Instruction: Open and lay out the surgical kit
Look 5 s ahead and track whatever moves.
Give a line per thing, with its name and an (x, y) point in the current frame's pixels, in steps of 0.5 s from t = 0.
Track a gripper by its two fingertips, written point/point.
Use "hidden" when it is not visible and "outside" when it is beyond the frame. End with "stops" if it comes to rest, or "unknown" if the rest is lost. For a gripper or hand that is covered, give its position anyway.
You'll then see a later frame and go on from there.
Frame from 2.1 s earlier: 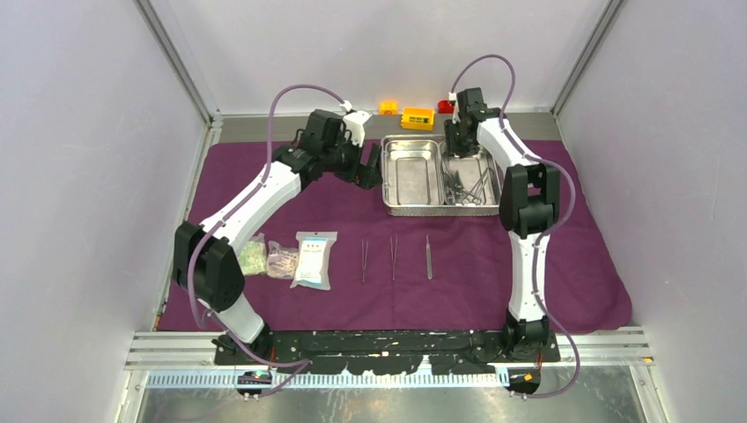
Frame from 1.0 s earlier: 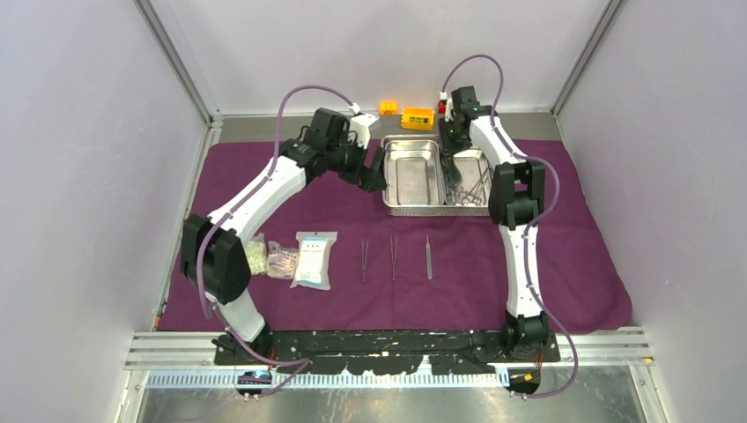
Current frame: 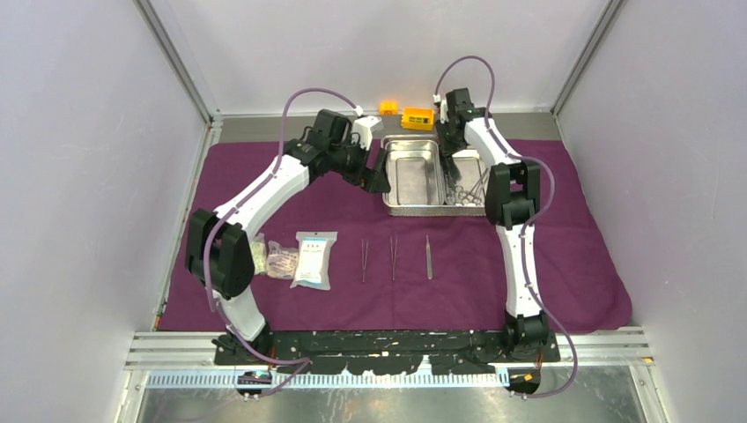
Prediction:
robot's right gripper: (444, 155)/(449, 153) (448, 154)/(451, 153) (455, 153)/(456, 153) (458, 153)/(458, 153) stops

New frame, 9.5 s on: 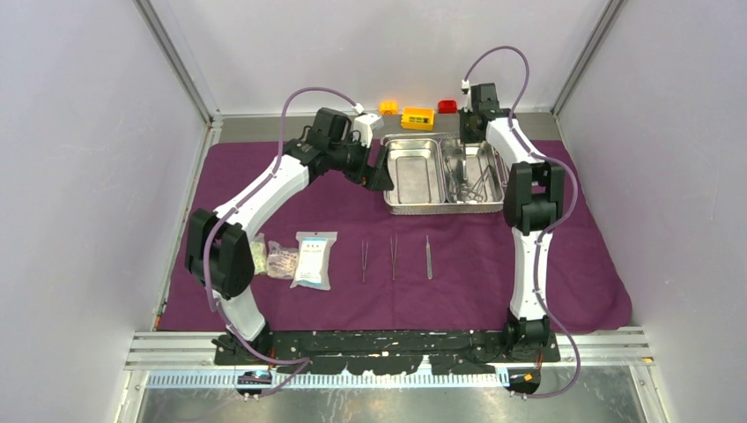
robot's left gripper: (373, 176)/(393, 186) (374, 175)/(394, 185) (383, 171)/(402, 178) stops

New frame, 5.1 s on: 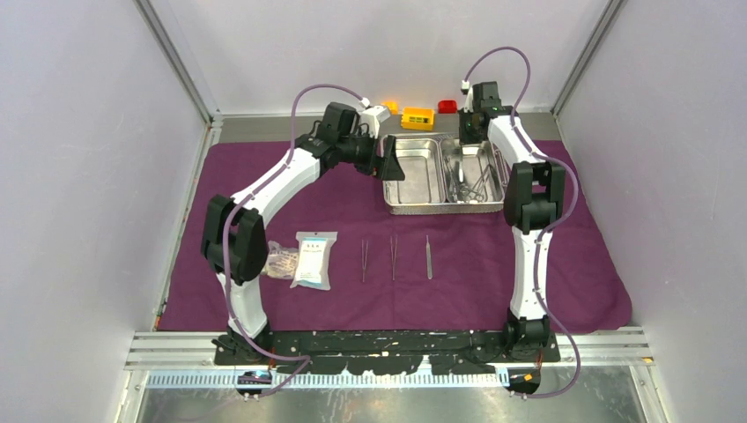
robot's left gripper: (385, 169)/(404, 176) (415, 157)/(429, 162) (437, 153)/(450, 156) (434, 157)/(446, 161) (434, 156)/(447, 160) (433, 156)/(446, 161) (432, 158)/(445, 162) (431, 156)/(444, 161) (430, 155)/(443, 160) (430, 155)/(443, 160) (421, 151)/(436, 156)
robot's right gripper: (461, 143)/(461, 143) (461, 145)/(461, 145) (460, 146)/(461, 146) (458, 145)/(464, 144) (458, 153)/(463, 153) (457, 153)/(461, 153) (458, 151)/(460, 150) (461, 150)/(461, 150) (460, 147)/(460, 147) (460, 140)/(460, 140) (466, 128)/(466, 128)

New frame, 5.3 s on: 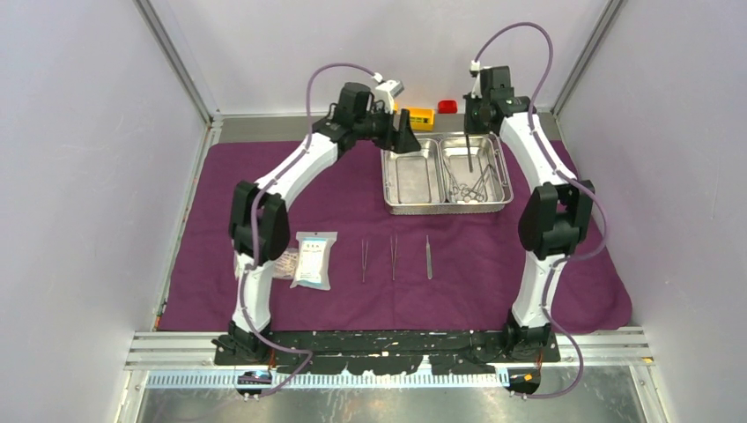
flat steel tweezers: (468, 152) (429, 212) (412, 242) (422, 249) (433, 254) stops
robot's left gripper: (404, 141)/(421, 147) (369, 160)/(388, 171) (349, 168)/(370, 180) stops
robot's right gripper: (466, 131)/(466, 131) (425, 184)/(425, 184) (409, 217)/(409, 217) (420, 225)/(420, 225) (434, 227)/(434, 227) (435, 230)/(435, 230) (435, 231)/(435, 231) (436, 231)/(436, 231) (435, 234)/(435, 234) (435, 234)/(435, 234) (434, 232)/(441, 233)

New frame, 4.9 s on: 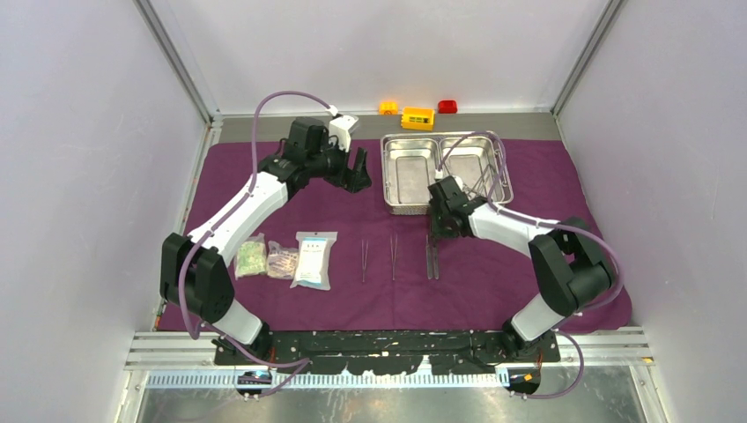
robot's left gripper: (350, 171)/(371, 182) (348, 163)/(374, 177) (344, 149)/(371, 163) (336, 167)/(361, 183) (342, 177)/(363, 195) (349, 181)/(369, 197) stops
robot's right gripper: (434, 233)/(440, 233) (437, 198)/(450, 198) (461, 158)/(474, 158) (464, 156)/(476, 156) (452, 164)/(463, 163) (448, 172)/(459, 171) (444, 169)/(454, 167) (445, 161)/(453, 158) (452, 160)/(456, 158) (460, 155)/(463, 154) (461, 153)/(468, 151)

